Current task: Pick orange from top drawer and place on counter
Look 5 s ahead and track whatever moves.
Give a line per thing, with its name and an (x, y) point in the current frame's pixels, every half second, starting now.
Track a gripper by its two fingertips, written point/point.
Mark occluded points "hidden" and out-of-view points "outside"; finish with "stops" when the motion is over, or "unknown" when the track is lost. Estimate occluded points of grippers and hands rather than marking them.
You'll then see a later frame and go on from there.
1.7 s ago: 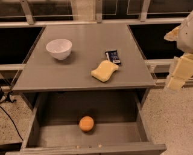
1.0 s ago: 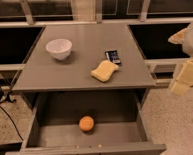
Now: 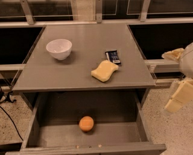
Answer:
robot gripper: (163, 56)/(165, 114) (158, 60)/(159, 116) (153, 65)/(154, 112) (149, 75)/(149, 105) (143, 92)/(143, 97) (133, 102)/(133, 106) (124, 112)/(124, 116) (122, 112)/(123, 116) (119, 113)/(119, 117) (112, 113)/(112, 117) (106, 114)/(106, 118)

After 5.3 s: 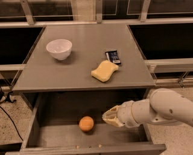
robot gripper: (103, 115)/(103, 118) (102, 104)/(94, 136) (98, 106)/(91, 133) (95, 108)/(88, 134) (92, 109)/(85, 135) (89, 110)/(82, 135) (89, 110)/(82, 135) (88, 111)/(82, 134) (87, 114)/(83, 132) stops

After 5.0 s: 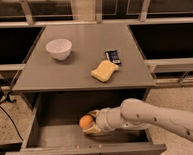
orange: (87, 123) (87, 120) (88, 116) (90, 112) (90, 107) (94, 96) (97, 84) (107, 78) (119, 74) (126, 71) (131, 68)
robot gripper: (87, 114)/(83, 131) (87, 112)/(83, 129) (88, 107)/(84, 125) (89, 103)/(86, 122) (90, 98)/(87, 118) (92, 86)/(90, 106) (95, 73)/(93, 94) (105, 67)/(103, 87) (118, 65)/(114, 83) (126, 63)/(121, 79) (131, 60)/(125, 75)

